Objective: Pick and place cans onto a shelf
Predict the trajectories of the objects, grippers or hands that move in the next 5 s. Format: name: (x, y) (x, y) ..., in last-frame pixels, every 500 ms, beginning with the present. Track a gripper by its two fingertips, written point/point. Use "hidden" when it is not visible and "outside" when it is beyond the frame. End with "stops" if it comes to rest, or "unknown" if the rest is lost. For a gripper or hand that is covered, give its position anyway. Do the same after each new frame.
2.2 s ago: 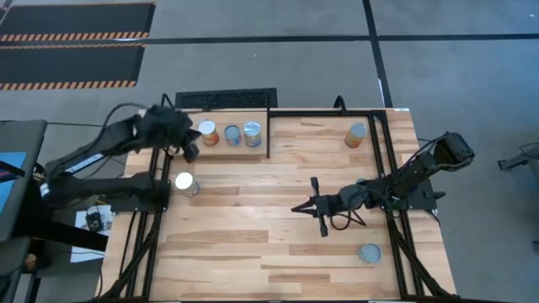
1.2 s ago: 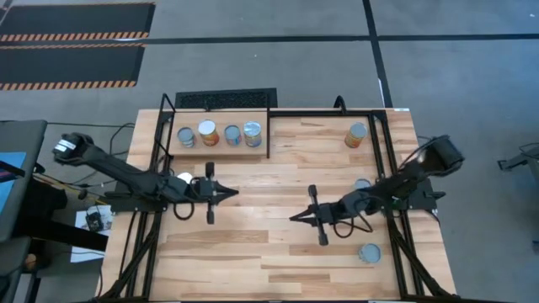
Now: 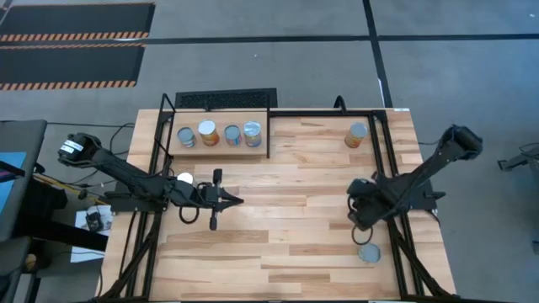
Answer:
small green can: (360, 187) hidden hidden hidden hidden (283, 186) hidden hidden hidden hidden (247, 180)
robot's left gripper: (244, 202)/(244, 202) (239, 197)/(239, 197) (225, 191)/(225, 191) (220, 187)/(220, 187) (220, 184)/(220, 184) (220, 185)/(220, 185) (220, 185)/(220, 185) (220, 185)/(220, 185) (220, 186)/(220, 186) (221, 188)/(221, 188) (223, 190)/(223, 190)
robot's right gripper: (355, 198)/(361, 190) (355, 191)/(361, 184) (355, 188)/(360, 183) (355, 190)/(359, 187) (332, 190)/(333, 189) (282, 193)/(282, 193) (255, 187)/(255, 186) (251, 187)/(251, 186) (246, 188)/(245, 184) (239, 201)/(239, 201) (242, 213)/(242, 213)

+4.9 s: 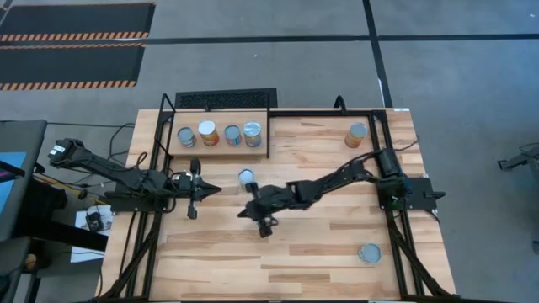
robot's left gripper: (222, 189)/(222, 189) (229, 191)/(229, 191) (237, 189)/(237, 189) (238, 182)/(238, 182) (246, 181)/(246, 181) (250, 182)/(250, 187) (249, 178)/(250, 186) (249, 182)/(249, 185) (241, 175)/(241, 175) (233, 121)/(233, 122) (235, 104)/(235, 104)
robot's right gripper: (238, 216)/(238, 215) (273, 193)/(273, 193) (297, 187)/(297, 187) (308, 175)/(308, 174) (312, 163)/(312, 163) (307, 154)/(307, 154) stops

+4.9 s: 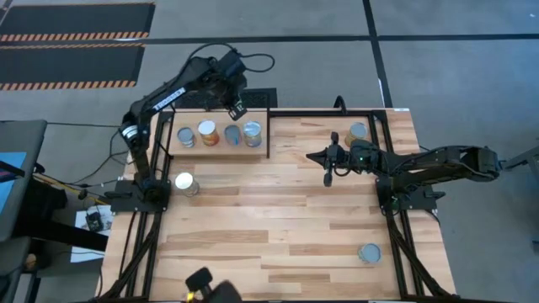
robot's left gripper: (234, 103)/(234, 104) (235, 108)/(235, 108) (236, 115)/(236, 115) (235, 118)/(235, 118) (236, 119)/(237, 120) (236, 119)/(237, 120) (236, 119)/(237, 120) (237, 117)/(240, 120) (238, 108)/(239, 109) (240, 124)/(240, 124) (241, 164)/(241, 164)

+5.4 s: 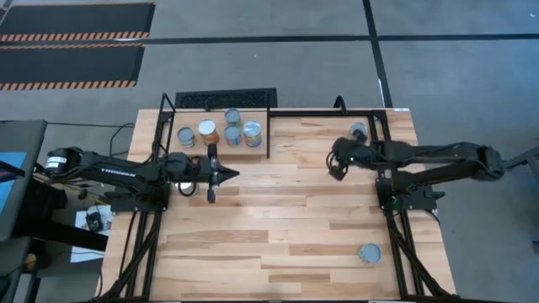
tall orange can: (355, 136) hidden hidden hidden (344, 146) (315, 171) (275, 189) (258, 185) stops
robot's right gripper: (330, 153)/(332, 151) (351, 138)/(361, 132) (349, 134)/(357, 129) (350, 134)/(354, 131) (349, 135)/(349, 135) (316, 173)/(316, 173) (273, 191)/(273, 191) (256, 191)/(256, 190) (256, 191)/(255, 189) (254, 193)/(254, 187) (274, 192)/(274, 187)

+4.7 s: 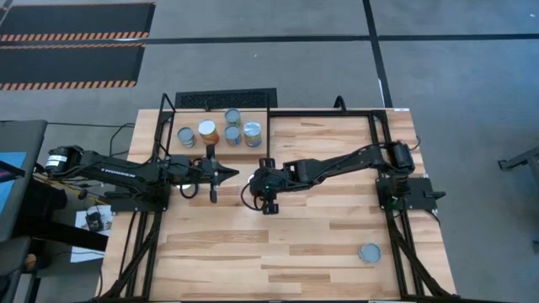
tall orange can: (258, 185) (258, 185) (258, 185) (258, 185) (258, 185) (255, 179) (233, 144) (208, 104) (207, 106) (207, 109) hidden
robot's left gripper: (239, 172)/(239, 172) (239, 179)/(239, 179) (248, 185)/(248, 185) (257, 187)/(257, 191) (259, 186)/(259, 191) (257, 187)/(257, 188) (224, 142)/(224, 142) (206, 100)/(206, 100) (213, 101)/(213, 101) (211, 109)/(211, 109) (214, 112)/(214, 112)
robot's right gripper: (254, 194)/(254, 186) (280, 190)/(280, 190) (289, 165)/(289, 165) (292, 163)/(292, 163) stops

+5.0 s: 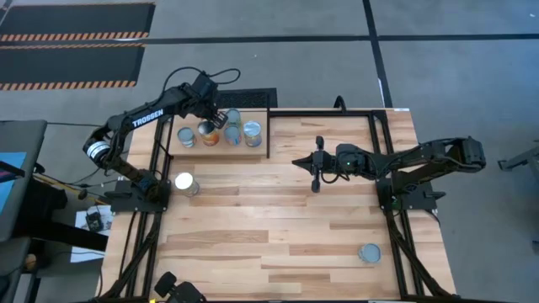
robot's left gripper: (214, 112)/(214, 112) (213, 112)/(213, 112) (212, 114)/(212, 114) (212, 114)/(214, 115) (213, 104)/(215, 106) (224, 140)/(224, 140) (225, 169)/(225, 169) (225, 174)/(225, 174) stops
robot's right gripper: (292, 162)/(292, 162) (292, 162)/(292, 162) (292, 162)/(292, 162) (292, 163)/(292, 162) (292, 162)/(292, 162) (289, 173)/(289, 172) (306, 211)/(306, 211) (344, 250)/(345, 247) (366, 262)/(374, 254) (363, 257)/(371, 250) (363, 255)/(372, 246)

